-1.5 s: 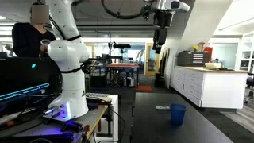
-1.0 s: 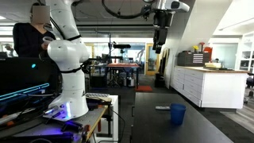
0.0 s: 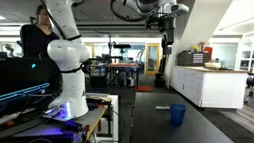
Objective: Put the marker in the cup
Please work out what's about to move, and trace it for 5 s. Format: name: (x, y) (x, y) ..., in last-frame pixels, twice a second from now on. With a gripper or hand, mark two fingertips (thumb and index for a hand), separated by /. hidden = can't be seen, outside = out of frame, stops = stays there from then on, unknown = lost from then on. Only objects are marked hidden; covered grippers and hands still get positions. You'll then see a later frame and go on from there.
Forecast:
gripper: (170, 54)/(166, 55) (168, 59)/(166, 60) (169, 72)/(166, 71) (167, 79)/(164, 77) (168, 82)/(164, 79) (168, 84)/(164, 81) (169, 85)/(164, 83) (169, 85)/(164, 83) (168, 62)/(163, 62) (166, 49)/(162, 51) (166, 48)/(162, 50)

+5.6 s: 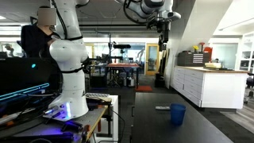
human hand: (53, 40)/(55, 42) (46, 42)/(49, 45) (47, 45)/(50, 48) (48, 50)/(50, 53) (49, 54)/(51, 56) (50, 56)/(52, 58) outside outside outside (48, 50)/(50, 53) (48, 49)/(50, 52)
gripper: (165, 50)/(161, 51) (165, 50)/(161, 51) (165, 54)/(162, 55) (167, 60)/(164, 60) (169, 67)/(166, 66) (171, 72)/(167, 71) (171, 80)/(167, 77) (169, 86)/(165, 83) (168, 89)/(164, 85) stops

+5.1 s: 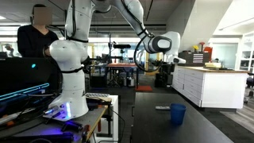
marker with orange cap: (166, 108) (166, 108) (166, 108) (166, 108) (166, 108) (166, 108) (167, 107) (168, 105) (169, 102) (171, 98) (174, 91)
human hand: (48, 49)/(50, 52) (48, 50)/(51, 53) (49, 53)/(51, 55) (50, 54)/(52, 56) outside outside outside outside outside (48, 47)/(51, 50) (47, 43)/(50, 46)
gripper: (167, 90)/(164, 87) (169, 94)/(166, 90) (170, 96)/(166, 92) (170, 100)/(166, 95) (172, 105)/(167, 99) (172, 109)/(167, 103) (173, 110)/(170, 107) (174, 109)/(172, 108) (176, 106)/(174, 105) (176, 100)/(174, 99) (181, 91)/(179, 90)

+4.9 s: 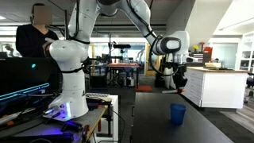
marker with orange cap: (173, 91) (179, 85) (183, 84) (186, 82) (186, 78) (186, 75) (186, 73) (187, 72) (186, 72) (184, 73) (179, 75)
human hand: (48, 44)/(50, 46) (45, 42)/(48, 44) (42, 40)/(46, 42) (40, 37)/(44, 40) (38, 37)/(42, 39) (37, 36)/(42, 39) (36, 35)/(40, 38) (34, 36)/(38, 39) (34, 37)/(37, 41) (36, 40)/(38, 44) (40, 43)/(42, 47)
gripper: (180, 92)/(178, 91) (186, 85)/(184, 84) (190, 84)/(188, 83) (193, 81)/(191, 80) (194, 76)/(192, 75) (193, 72)/(191, 72) (193, 68)/(191, 69) (192, 67)/(191, 68) (192, 66)/(192, 67) (189, 66)/(190, 67) (183, 69)/(184, 69)

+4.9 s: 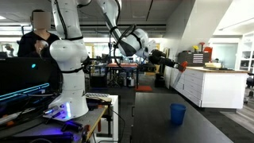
marker with orange cap: (180, 75) (177, 78) (176, 84) (177, 89) (182, 91) (187, 94) (187, 95) (187, 97) (185, 98) stops
human hand: (40, 43)/(42, 47) (41, 45)/(43, 49) (41, 47)/(43, 51) (42, 49)/(43, 53) (42, 51)/(44, 55) (42, 51)/(44, 55) (41, 51)/(43, 54) (40, 50)/(42, 54) (38, 51)/(41, 54) (37, 52)/(40, 55) (35, 53)/(39, 56)
gripper: (183, 69)/(185, 69) (180, 72)/(181, 72) (178, 79)/(180, 79) (179, 84)/(180, 83) (185, 86)/(187, 85) (190, 88)/(192, 88) (190, 90)/(191, 90) (189, 92)/(191, 91) (188, 93)/(189, 93) stops

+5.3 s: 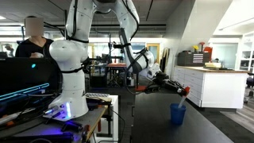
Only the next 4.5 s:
marker with orange cap: (183, 99) (182, 104) (181, 110) stops
human hand: (35, 54)/(39, 56) (34, 54)/(38, 57) (34, 54)/(38, 56) (35, 48)/(38, 51) (36, 43)/(39, 47) (37, 39)/(39, 43) (37, 36)/(40, 40) (37, 34)/(41, 38) (37, 33)/(41, 37) (36, 33)/(41, 36)
gripper: (186, 94)/(188, 93) (186, 95)/(188, 95) (183, 96)/(188, 94) (181, 96)/(187, 93) (179, 94)/(185, 91) (179, 83)/(184, 82) (179, 73)/(182, 73) (177, 73)/(179, 73) (176, 74)/(176, 73) (174, 77)/(171, 76)

